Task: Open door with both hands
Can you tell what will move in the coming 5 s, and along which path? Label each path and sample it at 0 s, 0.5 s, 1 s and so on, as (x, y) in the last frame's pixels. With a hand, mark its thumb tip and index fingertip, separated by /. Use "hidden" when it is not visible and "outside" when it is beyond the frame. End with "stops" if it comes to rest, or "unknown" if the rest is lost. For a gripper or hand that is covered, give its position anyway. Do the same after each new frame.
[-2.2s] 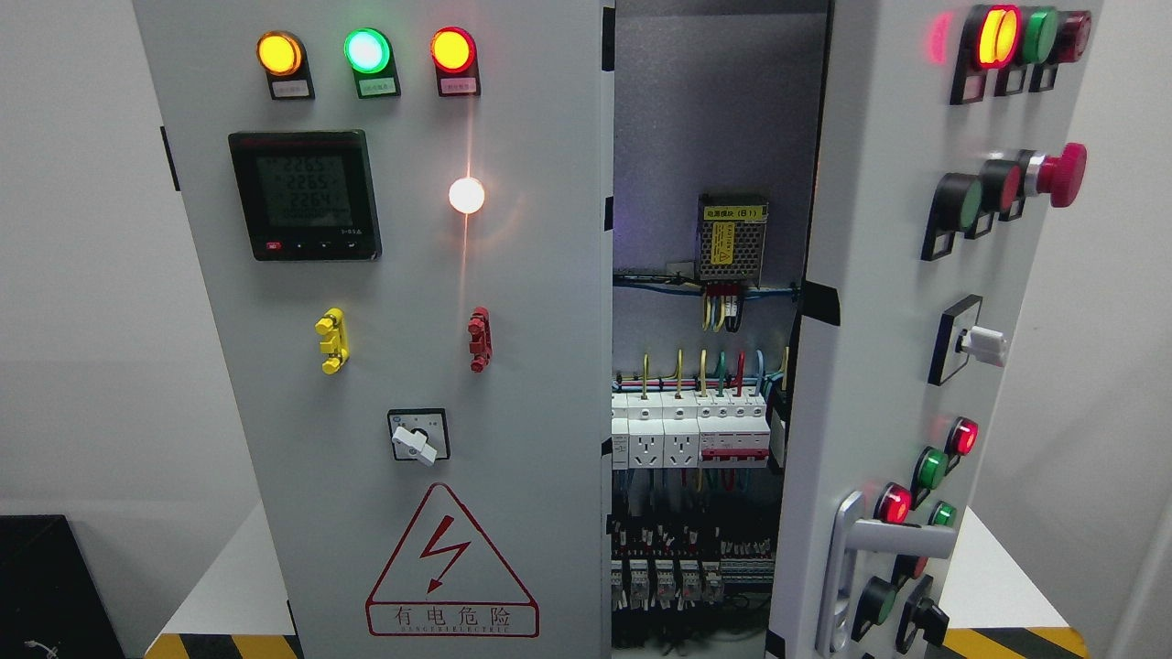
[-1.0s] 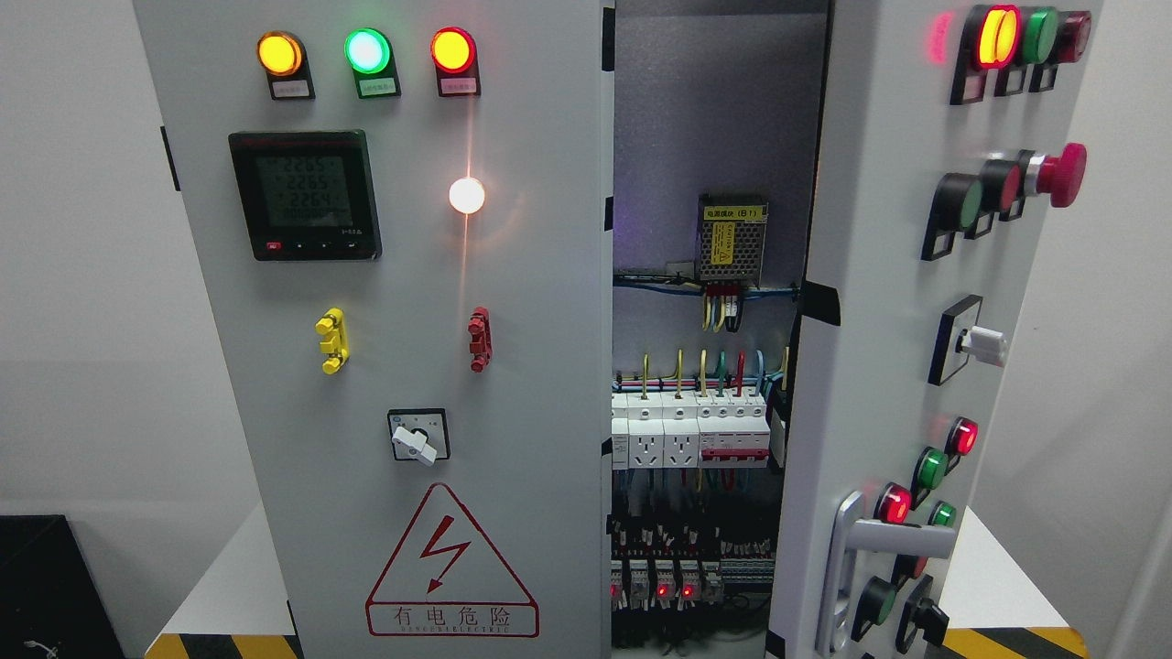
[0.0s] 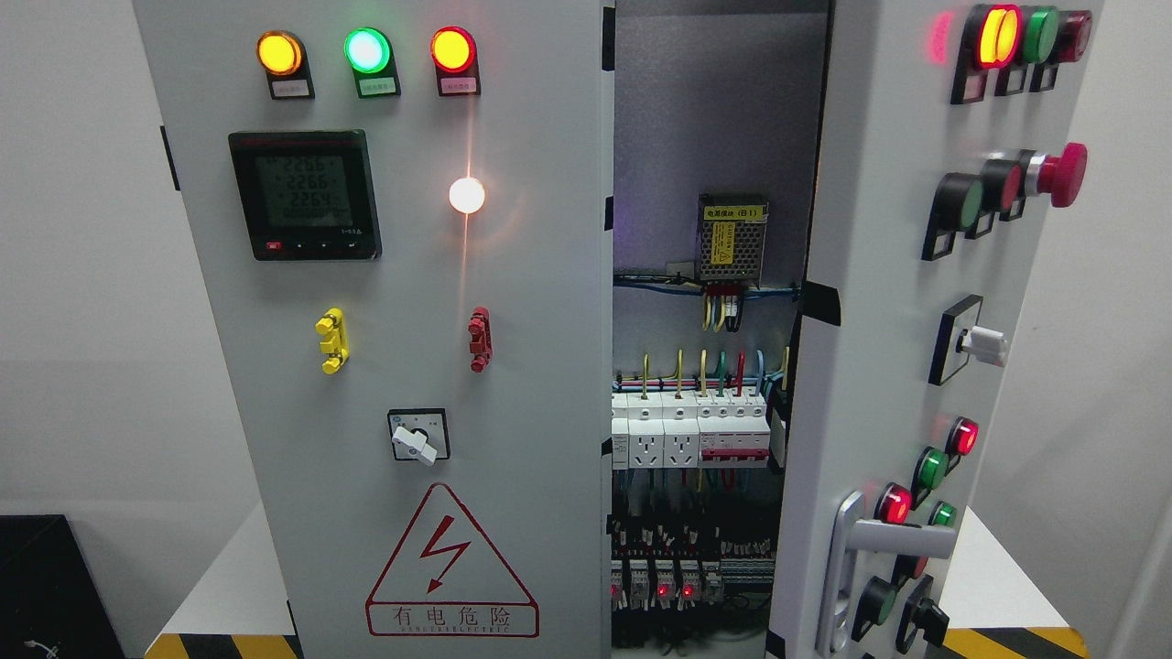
grey cabinet door with handle and buttons: (919, 326) (919, 326) (919, 326) (919, 326) (919, 326) (919, 326) (919, 326) (919, 326) (919, 326) (928, 326) (963, 326)
left robot hand: outside outside outside (514, 558)/(640, 504) (504, 427)/(656, 403) (527, 322)/(706, 324) (576, 267)/(756, 292) (645, 260)/(808, 300) (691, 267)/(838, 312) (716, 276)/(866, 324) (767, 298)/(919, 350)

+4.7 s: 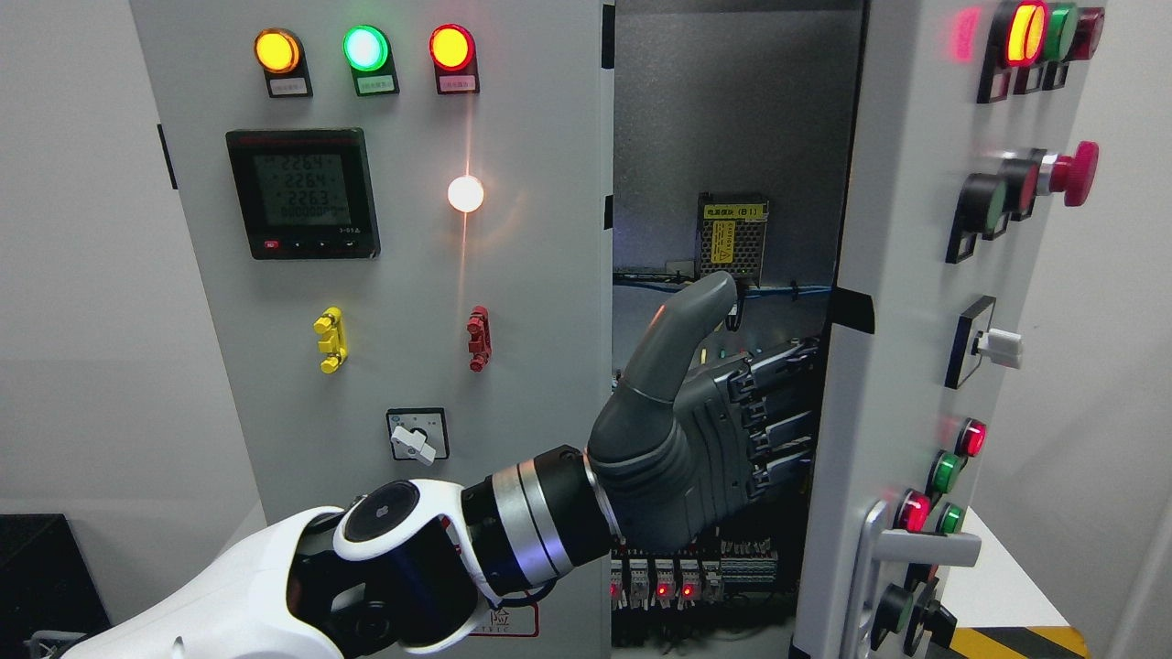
grey cabinet door with handle and buttons: (934, 326) (983, 326) (1044, 332) (1086, 337) (1094, 337) stops
left robot hand: (727, 280)/(879, 329) (795, 311)/(947, 364) (888, 329)/(1043, 393) (999, 343)/(1144, 419) (1137, 339)/(1167, 428) (1170, 348)/(1170, 448) (1170, 358)/(1170, 464) (1170, 365)/(1170, 471) (1170, 356)/(1170, 458) (1081, 372)/(1131, 450) (767, 422)/(918, 476)

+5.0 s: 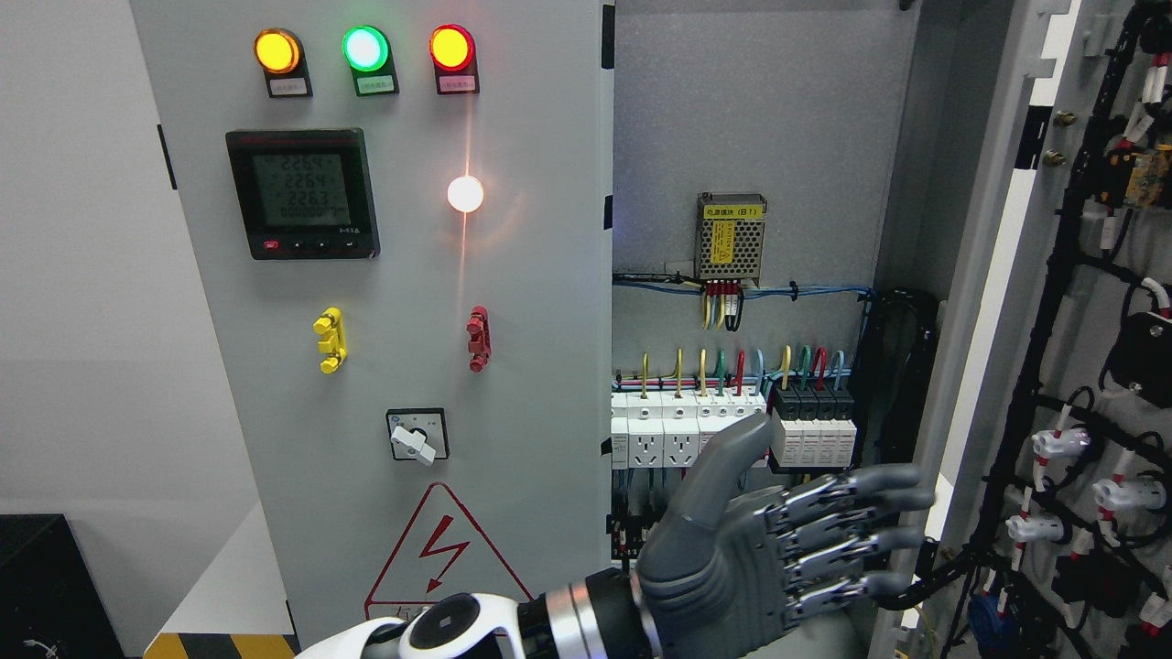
left robot hand: (764, 423)/(916, 476) (579, 553)/(707, 587) outside outside outside outside outside outside outside outside outside

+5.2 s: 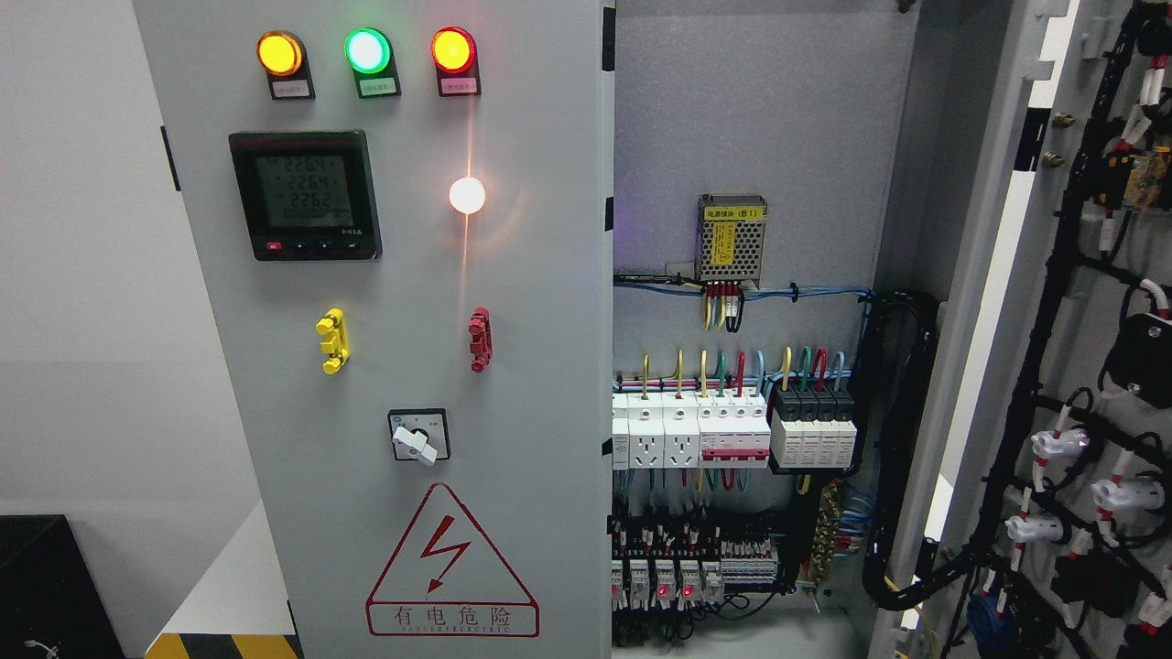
right robot hand: outside outside outside outside (797, 560)/(747, 469) (771, 506)/(726, 425) (734, 431)/(698, 368) (711, 383)/(678, 337) (694, 359)/(657, 329) (689, 348)/(647, 326) (694, 345)/(646, 327)

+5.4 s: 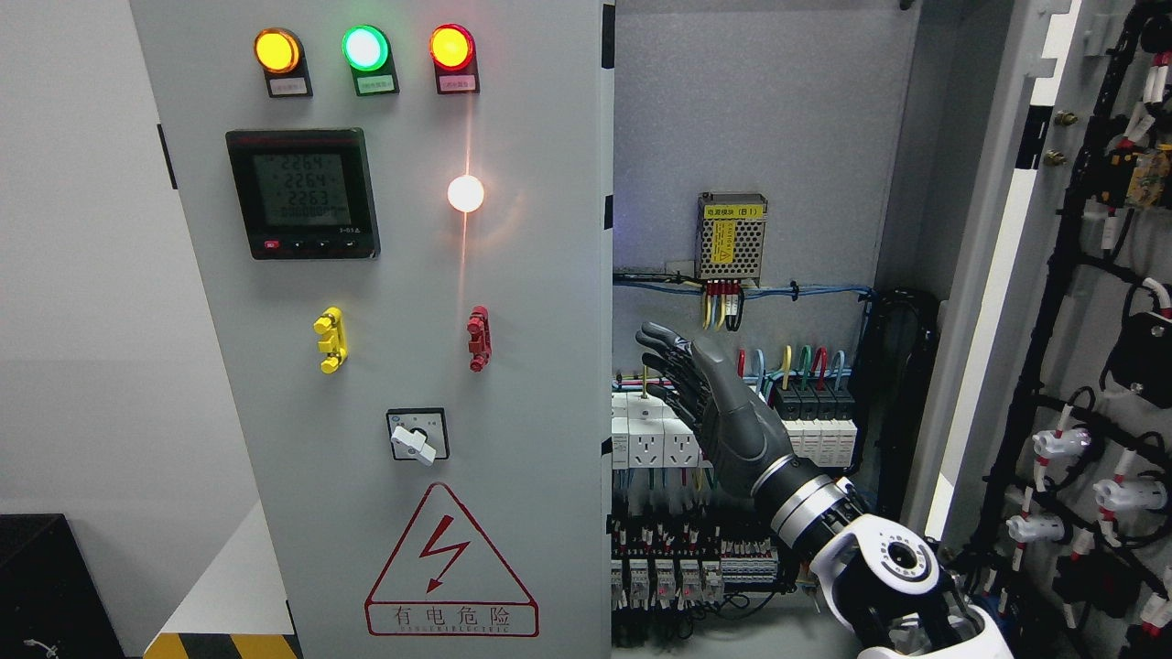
right robot hand: (698, 342)/(645, 328) (692, 337)/(634, 327) (687, 331)/(623, 326) (685, 330)/(623, 329) (678, 328)/(606, 329) (676, 328)/(596, 332) (673, 330)/(586, 334) (671, 331)/(583, 334) stops

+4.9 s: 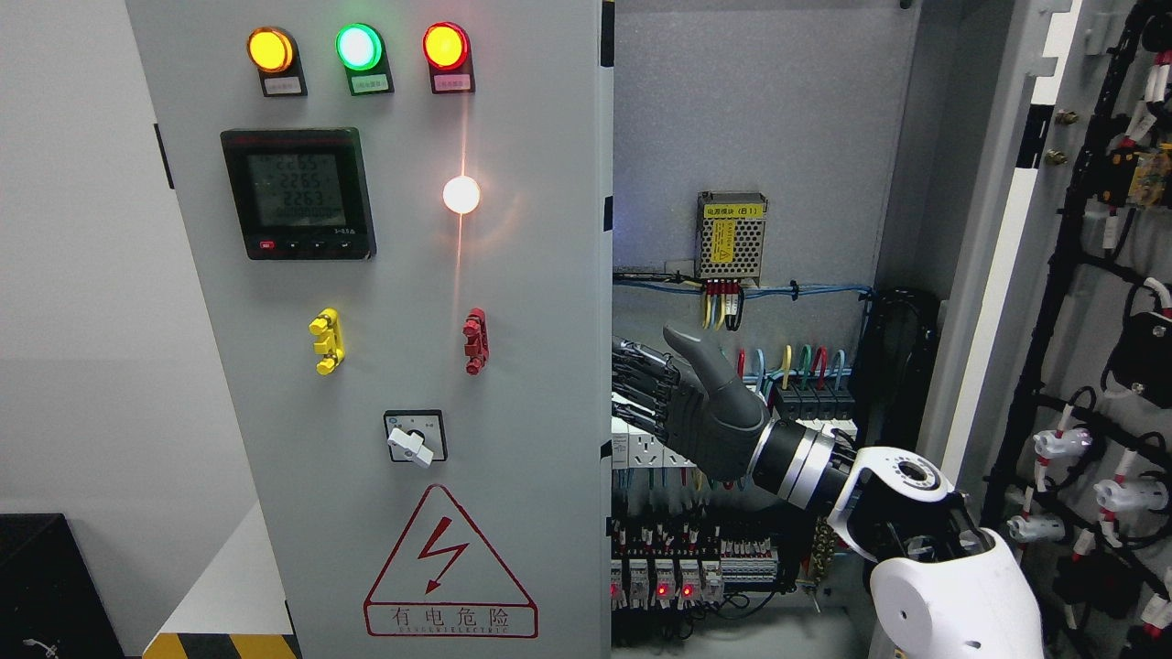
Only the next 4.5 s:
grey cabinet door with meter and warning sign: (408, 315) (407, 315) (403, 315) (371, 315) (291, 316) (209, 319) (172, 320) stops
right robot hand: (667, 328)/(577, 337) (667, 324)/(574, 332) (664, 321)/(571, 328) (664, 321)/(573, 330) (664, 340)/(575, 349) (650, 383)/(558, 394) (617, 446)/(523, 454) (568, 525)/(473, 537) (522, 594)/(422, 610) (486, 636)/(391, 651)

